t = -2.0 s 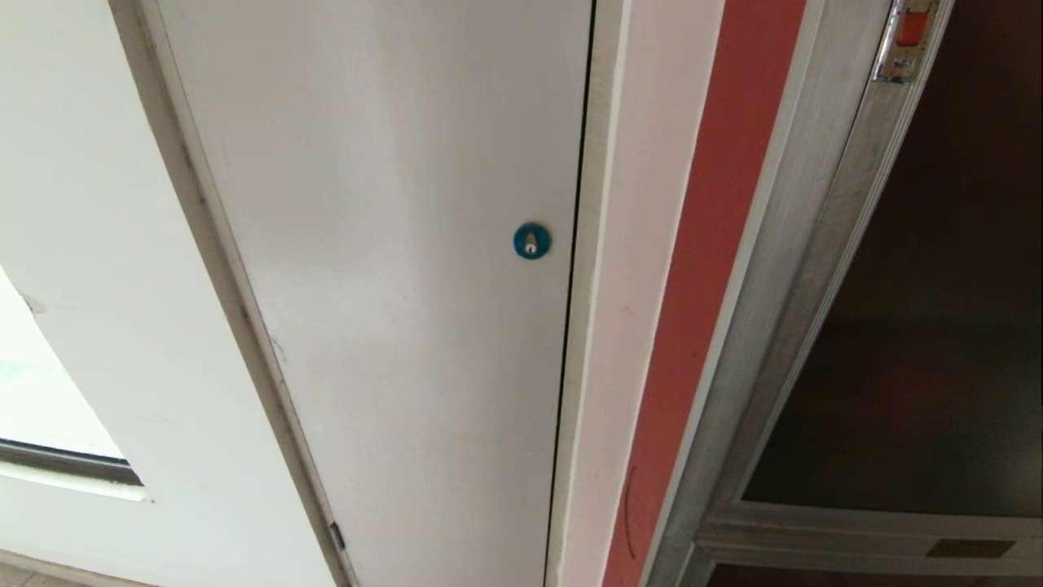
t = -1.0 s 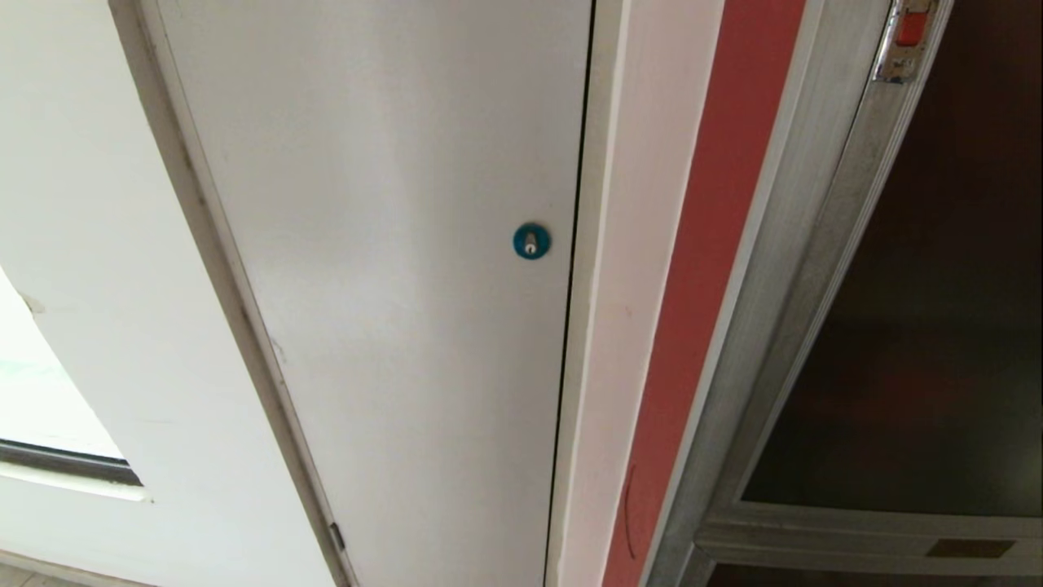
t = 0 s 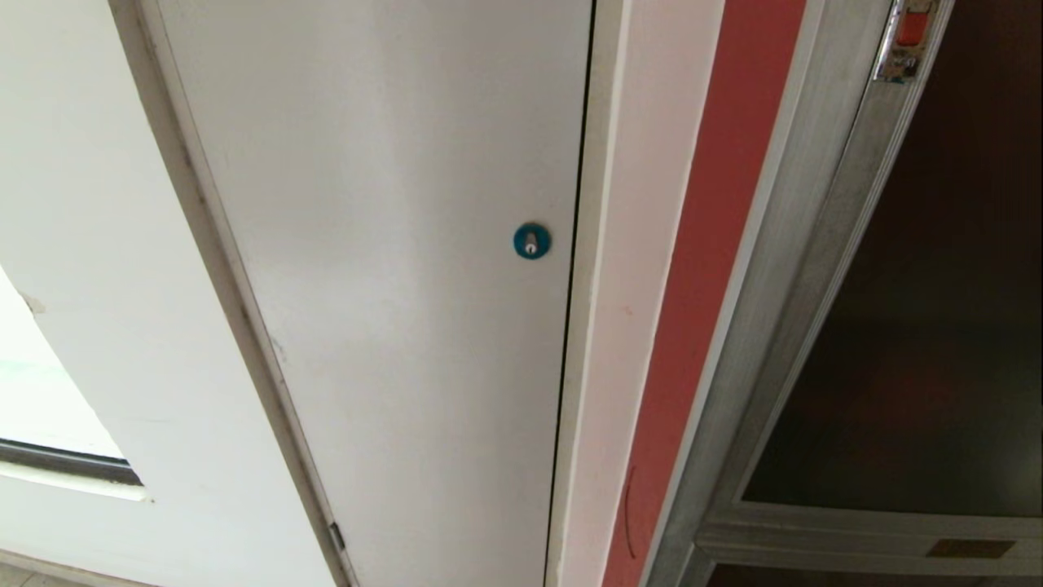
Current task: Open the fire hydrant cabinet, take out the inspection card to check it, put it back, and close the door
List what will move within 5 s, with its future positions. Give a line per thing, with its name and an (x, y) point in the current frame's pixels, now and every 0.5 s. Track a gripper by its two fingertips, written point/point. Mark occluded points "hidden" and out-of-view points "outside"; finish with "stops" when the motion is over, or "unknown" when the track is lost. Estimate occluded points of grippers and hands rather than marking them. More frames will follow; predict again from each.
robot's right gripper: outside outside (934, 28)/(935, 28) (896, 32)/(897, 33) (896, 30)/(898, 30) (904, 38)/(906, 39) (913, 46)/(914, 46) (952, 65)/(954, 65) (1016, 72)/(1018, 73) (967, 54)/(999, 68) (906, 22)/(1009, 41)

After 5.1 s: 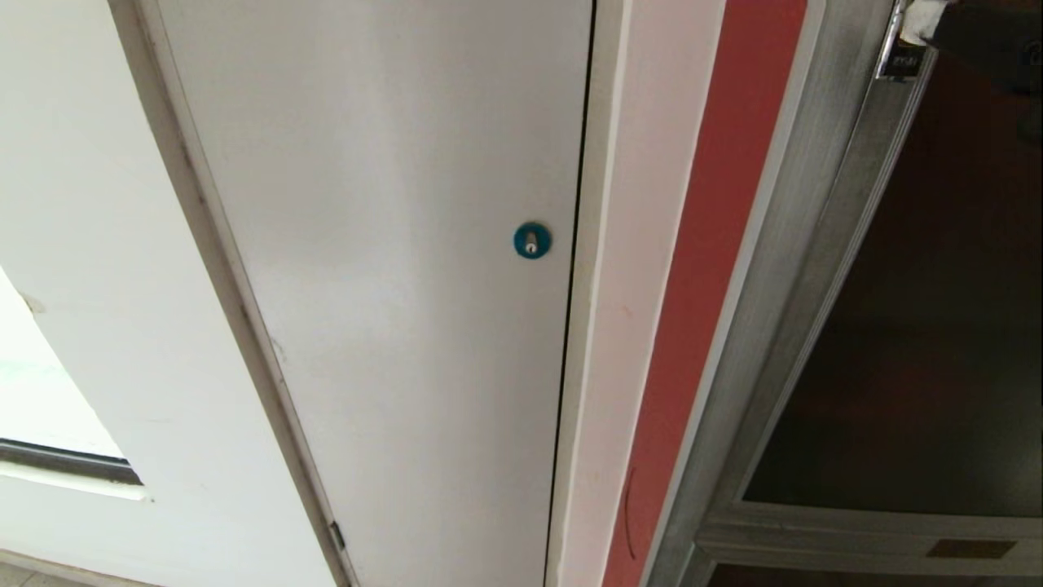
frosted glass cabinet door: (916, 297) (916, 297) (916, 297) (916, 297) (916, 297) (916, 297) (917, 302) (921, 315) (924, 325) (928, 335) (930, 340)
robot's right gripper: (886, 19)/(1008, 32) (840, 1)/(990, 14) outside outside/(993, 1) outside outside outside outside outside outside (1018, 1)/(1026, 3)

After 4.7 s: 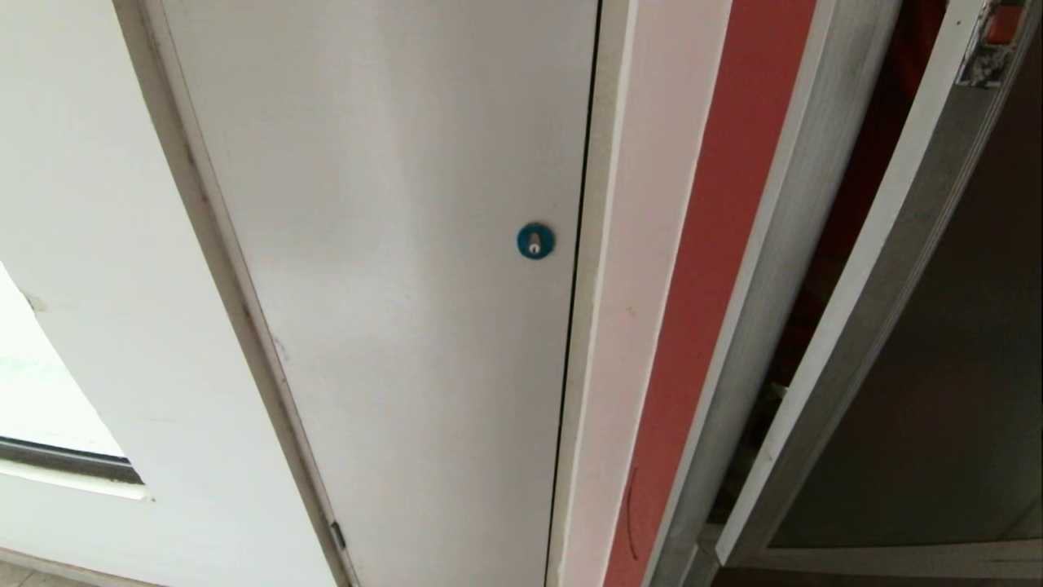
robot's right gripper: outside/(1023, 2) (1020, 1)/(1028, 4) outside (988, 31)/outside outside outside outside outside outside outside outside

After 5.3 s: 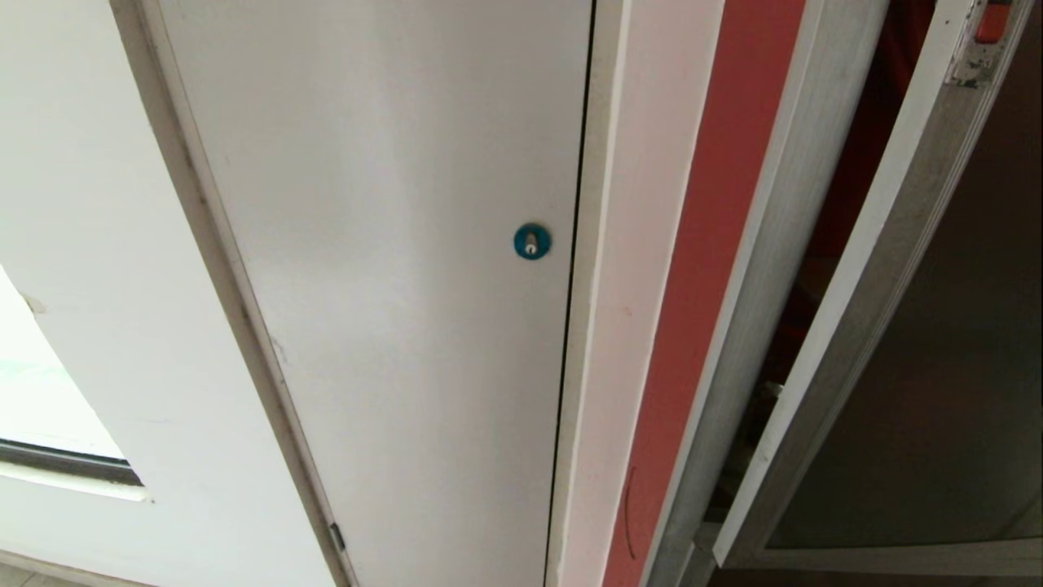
frosted glass cabinet door: (927, 334) (927, 334) (927, 334) (928, 335) (929, 338) (929, 338) (929, 338) (929, 338) (929, 338) (950, 406) (996, 515)
robot's left gripper: outside outside (49, 511)/(52, 515) (383, 352)/(384, 355) (578, 356)/(580, 358) (657, 368)/(659, 370) (728, 352)/(731, 355) (758, 354)/(761, 356) (780, 367)/(784, 370) (843, 417)/(848, 420) (957, 491)/(964, 496)

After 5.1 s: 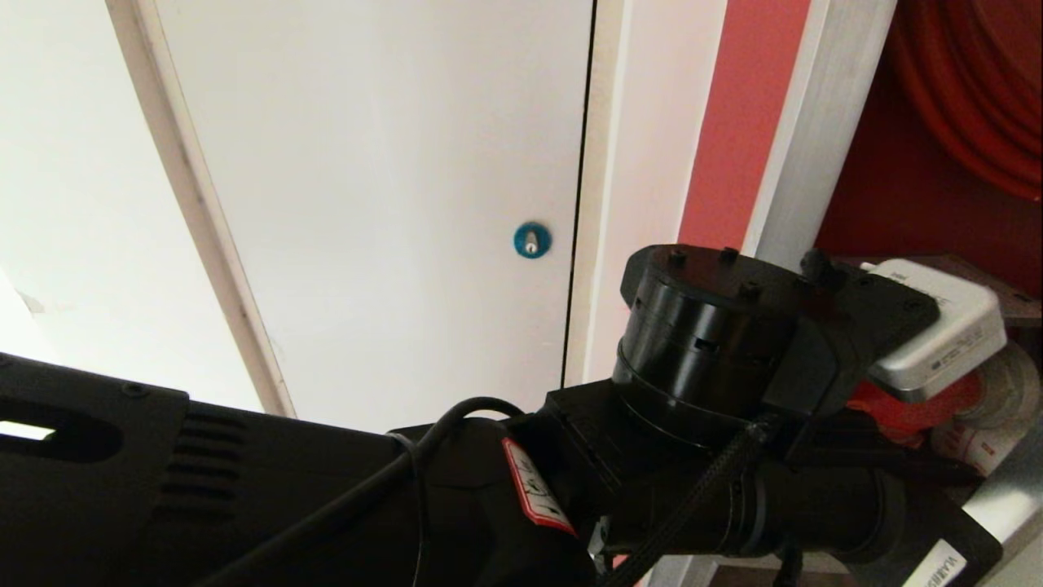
frosted glass cabinet door: (1002, 530) hidden hidden hidden (1033, 577) stops
robot's left gripper: (969, 500)/(976, 506) (1039, 557)/outside outside (975, 499)/(982, 504) (720, 414)/(724, 417) (497, 390)/(500, 392) (215, 354)/(217, 356) outside outside outside outside

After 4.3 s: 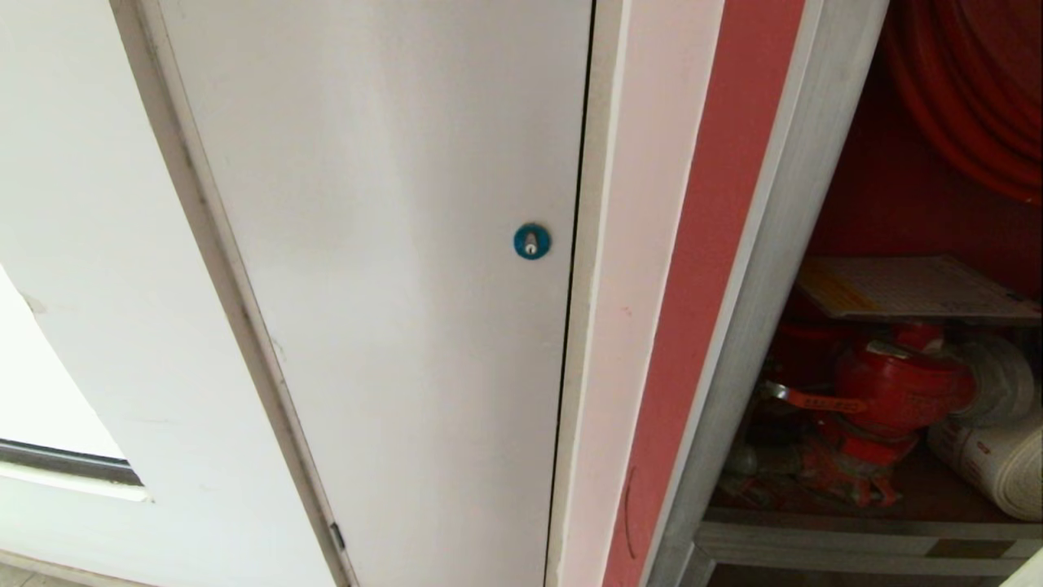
frosted glass cabinet door: (1033, 577) (1033, 577) (1033, 577) (1023, 551) (972, 418) (921, 286) (887, 218) (852, 193) (841, 184) stops

